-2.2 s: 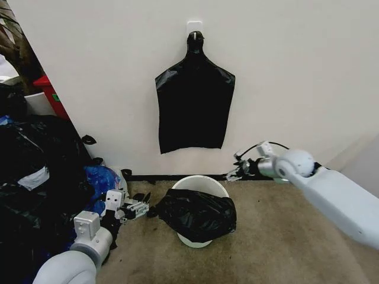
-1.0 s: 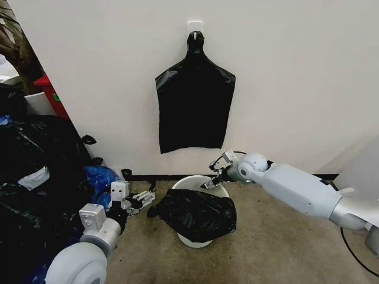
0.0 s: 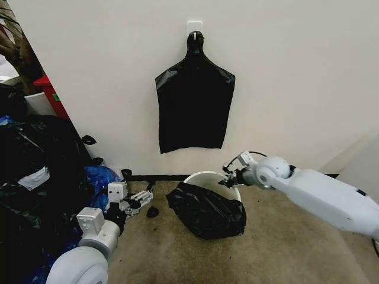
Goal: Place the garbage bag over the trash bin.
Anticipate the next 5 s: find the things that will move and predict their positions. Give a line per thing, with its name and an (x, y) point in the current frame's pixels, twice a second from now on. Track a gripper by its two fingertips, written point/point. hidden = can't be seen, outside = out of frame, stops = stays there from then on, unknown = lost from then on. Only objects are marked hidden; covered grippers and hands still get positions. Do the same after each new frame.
black garbage bag: (207, 212) (206, 205) (204, 199) (201, 207) stops
robot's left gripper: (125, 182)/(151, 182) (115, 173)/(142, 172) (105, 168)/(132, 165) (107, 170)/(133, 166) (111, 172)/(137, 168) (109, 172)/(135, 169) (123, 179)/(148, 178) (137, 183)/(162, 182) (143, 182)/(168, 182) (148, 185)/(172, 185) (147, 184)/(169, 186)
robot's right gripper: (216, 182)/(216, 182) (233, 180)/(233, 180) (240, 191)/(240, 191) (234, 205)/(234, 205) (239, 204)/(232, 201) (235, 176)/(212, 174) (205, 192)/(181, 195) (215, 192)/(193, 198) (230, 189)/(208, 195) (225, 188)/(211, 192) (222, 189)/(220, 190)

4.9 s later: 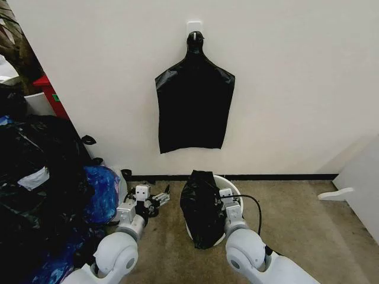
black garbage bag: (203, 209) (203, 208) (204, 208) (205, 209) (205, 208) (205, 208) (207, 210) (205, 198) (202, 184) (199, 171) (201, 169)
white trash bin: (212, 211) (212, 211) (212, 211) (212, 211) (212, 211) (216, 213) (222, 215) (214, 203) (204, 188) (197, 175) (199, 172)
robot's left gripper: (146, 184)/(167, 186) (169, 195)/(189, 196) (176, 195)/(197, 197) (180, 198)/(201, 200) (179, 201)/(198, 203) (186, 206)/(194, 207) (192, 206)/(193, 207) (177, 182)/(178, 182) (168, 173)/(169, 173) (164, 166)/(165, 166) (169, 163)/(169, 163)
robot's right gripper: (223, 189)/(218, 190) (221, 188)/(221, 188) (220, 189)/(220, 189) (218, 191)/(218, 191) (219, 193)/(219, 193) (220, 193)/(220, 193) (222, 188)/(222, 188) (228, 178)/(228, 178) (238, 163)/(238, 163) (242, 166)/(241, 166) (234, 171)/(234, 171)

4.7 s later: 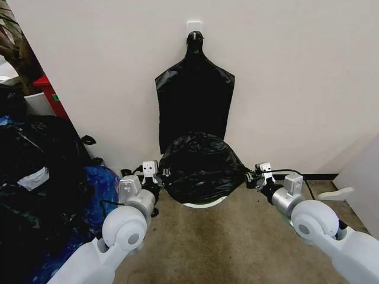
black garbage bag: (200, 169) (201, 169) (195, 170) (193, 167) (192, 165) (192, 164) (193, 163) (194, 161) (192, 158) (192, 160) (193, 162)
white trash bin: (198, 172) (200, 172) (195, 172) (192, 168) (191, 166) (192, 165) (192, 164) (193, 162) stops
robot's left gripper: (168, 163)/(168, 163) (171, 164)/(171, 163) (167, 173)/(167, 172) (163, 169)/(163, 169) (160, 163)/(161, 163) (162, 161)/(162, 161) (161, 158)/(162, 158) (163, 158)/(164, 158) (159, 155)/(159, 154) (160, 158)/(161, 157) (167, 163)/(167, 163)
robot's right gripper: (238, 167)/(238, 167) (234, 172)/(233, 172) (241, 164)/(230, 171) (271, 160)/(245, 164) (235, 191)/(216, 180) (229, 183)/(214, 167) (222, 183)/(213, 174) (220, 181)/(219, 180) (220, 191)/(220, 191) (218, 199)/(218, 199) (225, 198)/(225, 198)

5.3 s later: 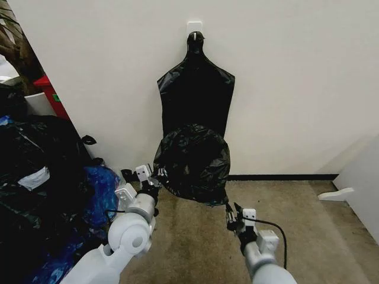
black garbage bag: (193, 164) (193, 167) (196, 175) (204, 189) (211, 203) (217, 210) (216, 207) (194, 184) (189, 174) (196, 176) (198, 178)
white trash bin: (193, 163) (193, 165) (196, 171) (205, 183) (213, 194) (219, 202) (216, 202) (195, 183) (190, 174) (198, 176) (201, 178)
robot's left gripper: (164, 163)/(164, 162) (161, 162)/(162, 162) (173, 171)/(173, 171) (188, 178)/(188, 178) (190, 179)/(191, 179) (194, 184)/(194, 184) (193, 183)/(193, 184) (165, 173)/(166, 173) (164, 181)/(165, 180) (171, 185)/(172, 185) (172, 186)/(173, 186)
robot's right gripper: (231, 203)/(226, 202) (255, 203)/(235, 201) (284, 159)/(260, 156) (267, 173)/(255, 170) (247, 179)/(232, 179) (253, 168)/(237, 168) (259, 164)/(243, 163) (266, 167)/(251, 161) (252, 203)/(240, 195) (243, 201)/(231, 190) (248, 213)/(232, 208)

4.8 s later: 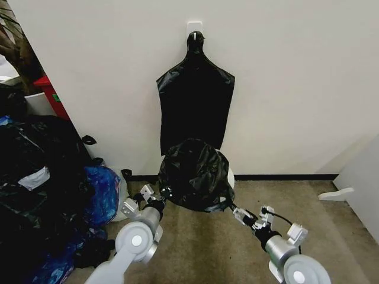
black garbage bag: (196, 176) (201, 181) (196, 182) (209, 191) (220, 191) (225, 192) (230, 193) (242, 206) (245, 207) (239, 199) (241, 197)
white trash bin: (199, 176) (205, 180) (198, 181) (209, 191) (220, 191) (225, 192) (230, 193) (242, 202) (244, 203) (239, 198) (241, 197)
robot's left gripper: (171, 185)/(171, 184) (176, 189)/(176, 189) (164, 183)/(165, 182) (180, 183)/(180, 183) (192, 177)/(192, 177) (194, 174)/(195, 174) (198, 176)/(199, 176) (209, 184)/(209, 184) (212, 183)/(212, 184) (206, 179)/(207, 179) (199, 169)/(200, 169)
robot's right gripper: (244, 209)/(230, 201) (252, 215)/(236, 211) (257, 207)/(235, 211) (246, 179)/(221, 186) (223, 185)/(211, 183) (221, 184)/(220, 184) (226, 181)/(226, 181) (232, 180)/(232, 180) (237, 182)/(237, 182) (222, 184)/(222, 184) (220, 195)/(220, 195)

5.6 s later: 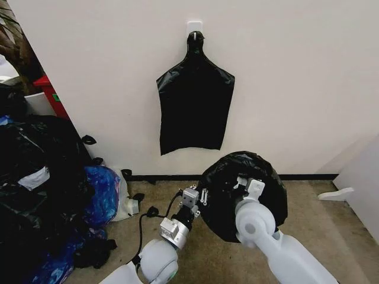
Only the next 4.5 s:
black garbage bag: (243, 196) (245, 205) (246, 198) (220, 185) (203, 177) (202, 176) (203, 175) stops
white trash bin: (243, 195) (248, 199) (249, 197) (222, 184) (205, 176) stops
robot's left gripper: (208, 176)/(209, 176) (216, 183)/(217, 183) (214, 177)/(215, 177) (191, 169)/(192, 169) (173, 169)/(174, 169) (174, 168)/(174, 168) stops
robot's right gripper: (228, 178)/(228, 178) (236, 177)/(236, 177) (230, 178)/(230, 178) (218, 180)/(217, 180) (236, 161)/(224, 163) (242, 160)/(218, 164) (237, 162)/(226, 164) (235, 161)/(234, 161) stops

